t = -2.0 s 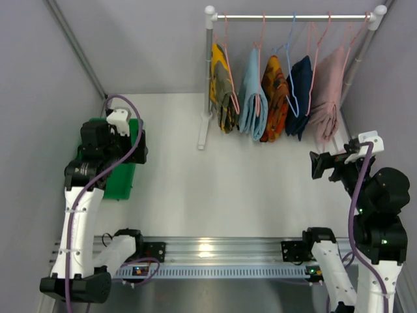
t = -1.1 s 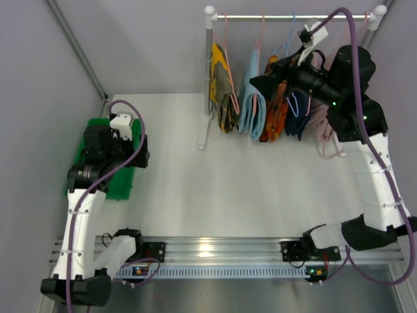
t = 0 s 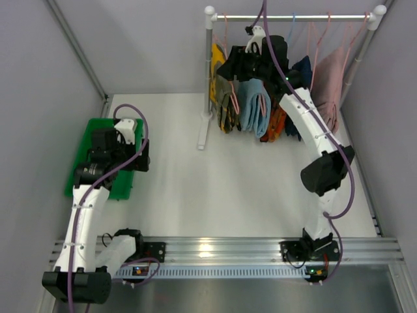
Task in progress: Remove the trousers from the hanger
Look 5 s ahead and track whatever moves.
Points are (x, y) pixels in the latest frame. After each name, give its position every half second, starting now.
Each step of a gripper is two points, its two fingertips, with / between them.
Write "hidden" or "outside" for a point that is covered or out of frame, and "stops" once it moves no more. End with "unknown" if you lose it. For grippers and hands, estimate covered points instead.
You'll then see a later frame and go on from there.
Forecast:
yellow camouflage trousers: (223, 88) (222, 89) (219, 90) (222, 87) (230, 81) (235, 83) (241, 95) (247, 109) (257, 120) (266, 128) (265, 127)
pink wire hanger: (227, 67) (225, 68) (222, 66) (227, 59) (238, 51) (246, 51) (254, 63) (263, 76) (273, 84) (280, 91) (279, 89)
robot's left gripper: (125, 158)/(149, 161) (125, 160)/(150, 162) (127, 160)/(151, 163) (129, 160)/(153, 163) (131, 154)/(154, 157) (133, 148)/(156, 152) (136, 143)/(159, 148) (155, 117)/(177, 130) (212, 133)/(234, 153) (235, 124)/(262, 138) (247, 121)/(275, 135)
robot's right gripper: (217, 72)/(227, 70) (214, 73)/(216, 73) (213, 69)/(213, 69) (219, 60)/(219, 60) (232, 51)/(232, 51) (238, 47)/(238, 47) (242, 62)/(242, 62) (261, 81)/(261, 81) (272, 90)/(272, 90) (270, 89)/(270, 89) (269, 88)/(269, 88)

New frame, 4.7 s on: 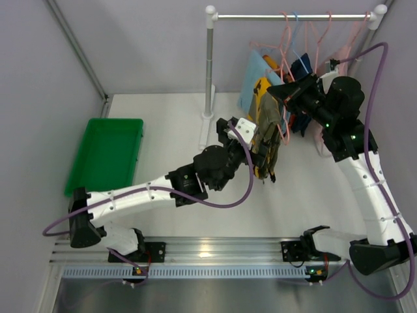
yellow camouflage trousers: (265, 128) (265, 126) (262, 123) (260, 120) (256, 113) (252, 113) (247, 113) (223, 79) (137, 66) (83, 113) (72, 176)
pink wire hanger: (280, 90) (278, 88) (276, 86) (274, 83) (273, 82) (271, 84) (266, 93) (253, 109) (243, 115) (239, 114) (236, 113)
robot's left gripper: (242, 124)/(269, 139) (250, 122)/(276, 134) (245, 114)/(270, 121) (247, 117)/(270, 123) (246, 112)/(263, 116) (254, 112)/(257, 113) (242, 103)/(246, 105) (222, 55)/(226, 57) (114, 18)/(119, 18) (26, 112)/(31, 110) (45, 161)/(48, 159)
robot's right gripper: (269, 88)/(269, 88) (268, 86)/(268, 86) (264, 84)/(264, 84) (262, 83)/(262, 83) (261, 81)/(261, 81) (261, 81)/(261, 81) (260, 93)/(260, 93) (250, 112)/(250, 112) (239, 122)/(239, 122) (235, 120)/(235, 120) (232, 119)/(232, 119)

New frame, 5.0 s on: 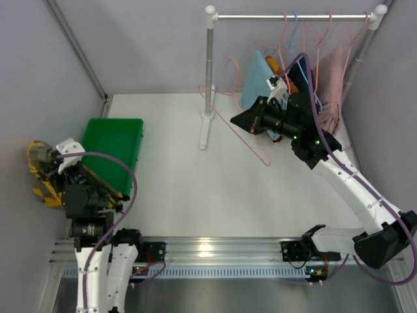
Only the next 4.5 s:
yellow camouflage trousers: (70, 177) (92, 163) (109, 155) (113, 156) stops
pink wire hanger: (236, 113) (233, 113) (237, 115) (272, 120) (269, 84) (258, 62) (254, 63) stops
robot's left gripper: (43, 161)/(46, 159) (77, 135)/(80, 134) (92, 120)/(116, 116) (119, 111)/(144, 114) (129, 139)/(152, 140) (121, 139)/(145, 138) (119, 142)/(143, 141) (127, 141)/(150, 143) (120, 142)/(144, 144) unknown
robot's right gripper: (232, 119)/(232, 119) (228, 120)/(228, 120) (232, 122)/(232, 122) (270, 124)/(270, 124) (274, 85)/(274, 85) (252, 65)/(252, 65) (247, 71)/(250, 72) (256, 103)/(277, 101) (296, 146)/(321, 143) unknown

